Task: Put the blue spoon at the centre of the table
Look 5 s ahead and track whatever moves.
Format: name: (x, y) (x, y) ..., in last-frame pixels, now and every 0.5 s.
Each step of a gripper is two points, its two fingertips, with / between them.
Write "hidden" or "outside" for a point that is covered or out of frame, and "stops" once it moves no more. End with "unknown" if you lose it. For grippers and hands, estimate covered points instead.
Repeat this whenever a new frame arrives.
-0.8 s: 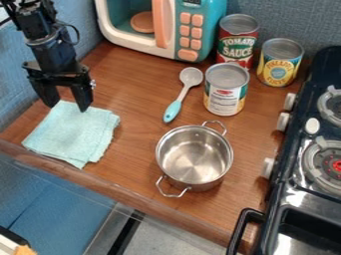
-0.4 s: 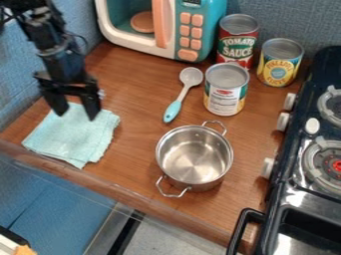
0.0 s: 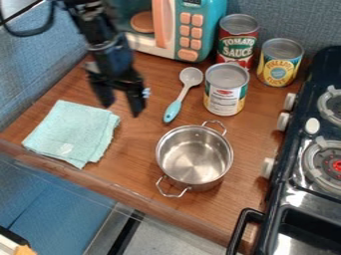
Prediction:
spoon with blue handle: (183, 94) (183, 94) (183, 94) (184, 94) (183, 95) (177, 87) (211, 81) (241, 90) (250, 92) (226, 84) (203, 76)
tin can with white, green and yellow label: (226, 89) (226, 89) (226, 89) (226, 89) (226, 89) (226, 89) (226, 89) (225, 89) (218, 87) (201, 80) (184, 73)
black robot gripper: (107, 106)/(136, 116) (138, 97)/(167, 108) (154, 102)/(183, 112) (161, 110)/(180, 116) (165, 116)/(178, 119) (156, 107)/(169, 111) (185, 104)/(199, 109) (216, 110)/(230, 116) (226, 110)/(240, 116) (205, 101)/(218, 106) (183, 92)/(196, 96)

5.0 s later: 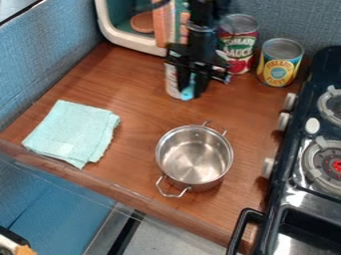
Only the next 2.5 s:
spoon with blue handle: (203, 76) (188, 81) (173, 86) (158, 91) (158, 94) (161, 96)
tin can with white, green and yellow label: (184, 73) (161, 72) (137, 70) (114, 68) (109, 68) (109, 68)
black robot gripper: (183, 92)/(196, 96) (167, 97)/(181, 101) (152, 102)/(165, 106) (137, 107)/(150, 111) (129, 109)/(150, 114) (125, 109)/(152, 117)

